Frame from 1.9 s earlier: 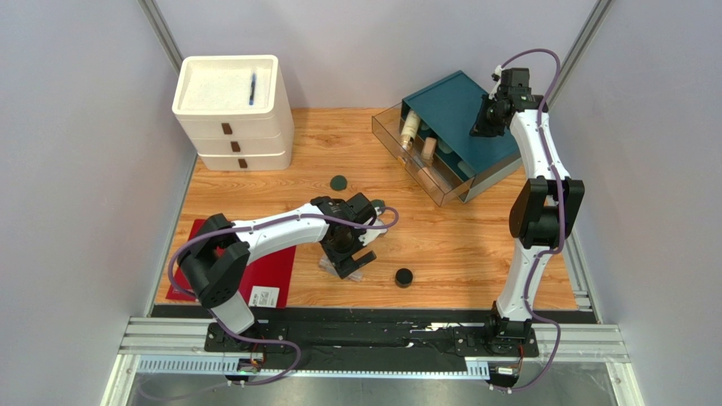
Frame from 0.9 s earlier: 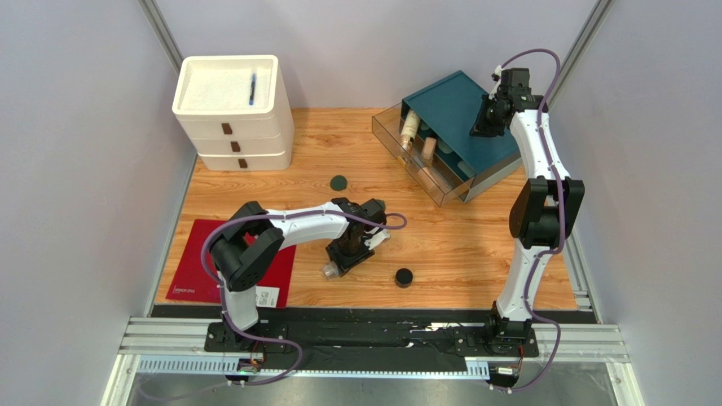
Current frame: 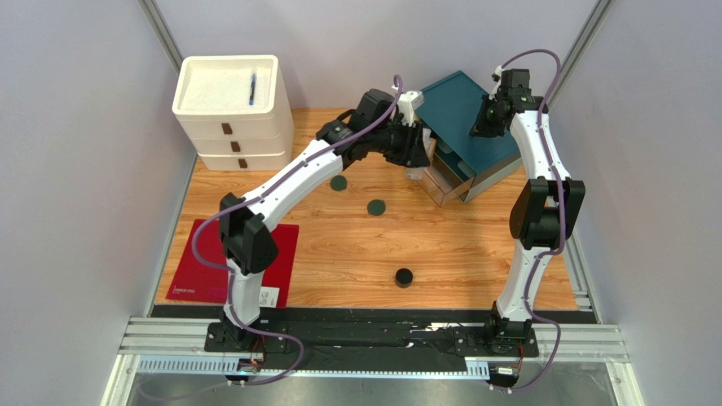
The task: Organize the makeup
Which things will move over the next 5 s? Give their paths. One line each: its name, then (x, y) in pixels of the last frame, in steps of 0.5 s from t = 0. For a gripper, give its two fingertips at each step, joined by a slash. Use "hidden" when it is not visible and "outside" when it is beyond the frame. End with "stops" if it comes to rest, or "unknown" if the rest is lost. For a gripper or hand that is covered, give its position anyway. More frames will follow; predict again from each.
clear plastic bottle: (419, 157) (435, 151) (446, 159) (444, 172) (441, 173) (451, 168) hidden hidden hidden hidden hidden
clear drawer with gold knob: (430, 151) (430, 151) (430, 151) (430, 151) (430, 151) (442, 145) (454, 139) stops
robot's left gripper: (418, 160)/(428, 163) (445, 158)/(454, 156) (443, 160)/(453, 157) (436, 159)/(449, 155) (384, 154)/(384, 154) (408, 163)/(408, 163) (443, 162)/(443, 162) (446, 148)/(446, 148) (426, 157)/(428, 155) (394, 166)/(409, 151) (413, 162)/(425, 148)

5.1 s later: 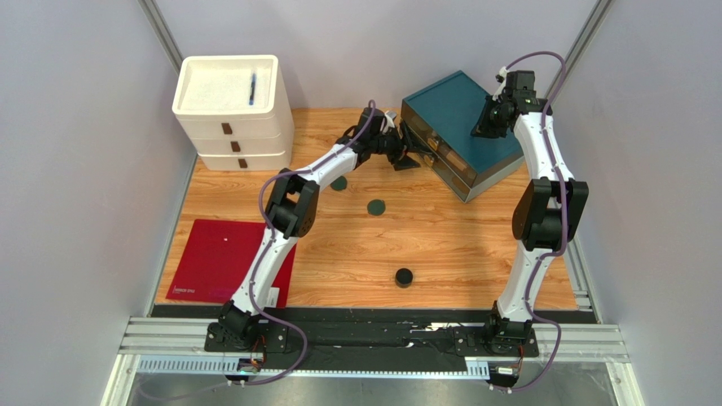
robot's left gripper: (420, 165)/(430, 153) (421, 170)/(428, 161) (421, 170)/(428, 161) (426, 164)/(432, 155) (426, 167)/(431, 161) (425, 161)/(427, 158) (405, 167)/(409, 162) (417, 161)/(422, 154) (425, 157)/(429, 151) (427, 169)/(432, 163) (428, 167)/(431, 162)

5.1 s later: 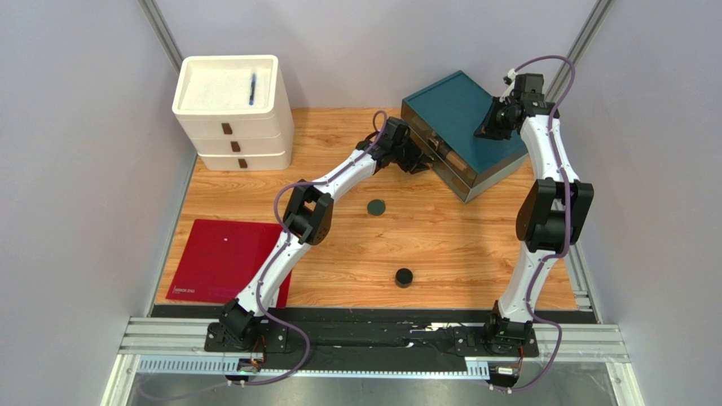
clear drawer with gold knob: (455, 152) (455, 152) (449, 156) (449, 156) (449, 156) (449, 156) (449, 156) (446, 157) (436, 163) (424, 169) (423, 169)
robot's left gripper: (427, 166)/(431, 162) (426, 162)/(428, 159) (403, 167)/(405, 166) (398, 166)/(405, 160) (408, 153)/(416, 145) (419, 146)/(426, 139) (417, 154)/(424, 147) (419, 152)/(421, 150) (404, 158)/(407, 156) (390, 166)/(393, 164) (374, 160)/(385, 157)

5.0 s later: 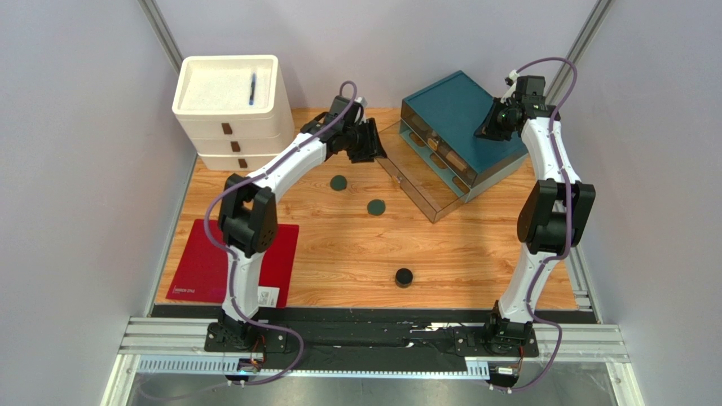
dark green round puff: (376, 208) (376, 208) (376, 208) (379, 205) (398, 159) (406, 175) stops
robot's left gripper: (374, 160)/(385, 157) (356, 193)/(371, 195) (369, 208)/(378, 210) (370, 209)/(370, 209) (391, 158)/(391, 158) (396, 158)/(410, 158) (329, 172)/(344, 169) (332, 186)/(347, 184) (337, 186)/(337, 186) (344, 170)/(344, 170) (344, 160)/(359, 158)

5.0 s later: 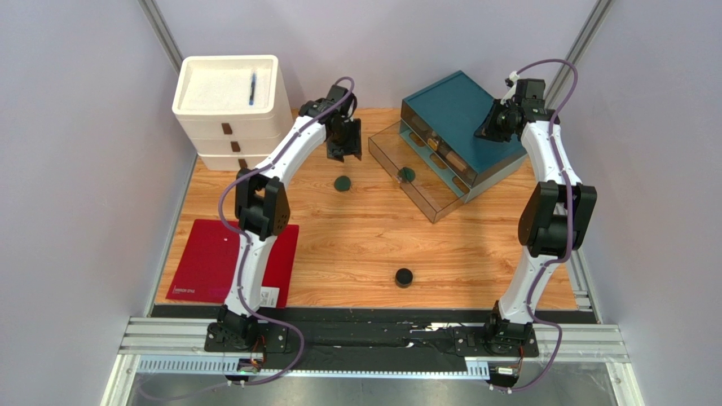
dark green round puff: (342, 184) (342, 184) (340, 184) (366, 158) (393, 156) (401, 167) stops
robot's left gripper: (344, 160)/(359, 158) (337, 186)/(352, 184) (341, 187)/(341, 187) (364, 162)/(364, 162) (393, 154)/(398, 153) (397, 151)/(410, 147) (387, 194)/(401, 196) (406, 252)/(417, 268) (399, 262)/(409, 281) (399, 275)/(408, 294) (402, 266)/(407, 277)

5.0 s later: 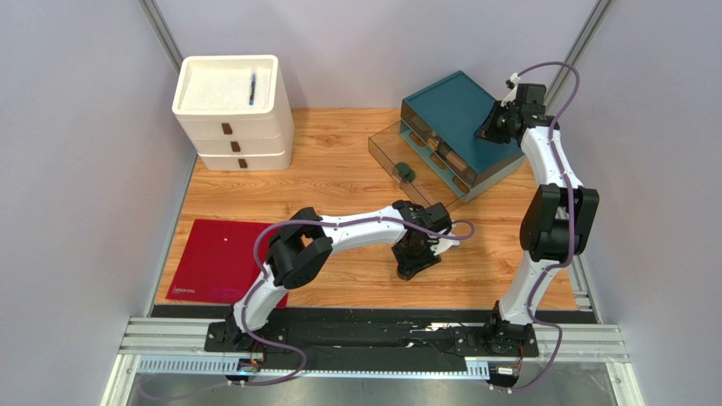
clear drawer with gold knob: (423, 169) (423, 169) (423, 169) (423, 169) (423, 169) (423, 169) (425, 168) (452, 153) stops
small black round jar: (405, 271) (415, 190) (431, 174) (433, 185) (430, 192) (430, 192) (430, 192) hidden hidden hidden hidden
robot's left gripper: (402, 266)/(407, 277) (411, 175)/(421, 183) (426, 174)/(437, 177) (429, 175)/(443, 178) (420, 178)/(420, 178) (391, 198)/(391, 198) (409, 192)/(409, 192) (445, 180)/(445, 180) (423, 183)/(423, 183) (350, 160)/(378, 161) (316, 199)/(344, 208)
robot's right gripper: (477, 137)/(477, 137) (477, 137)/(477, 137) (477, 137)/(477, 137) (477, 137)/(477, 137) (477, 137)/(477, 137) (477, 137)/(477, 137) (477, 137)/(477, 137) (477, 137)/(477, 137) (477, 137)/(477, 137) (446, 142)/(447, 142) (427, 144)/(461, 143)

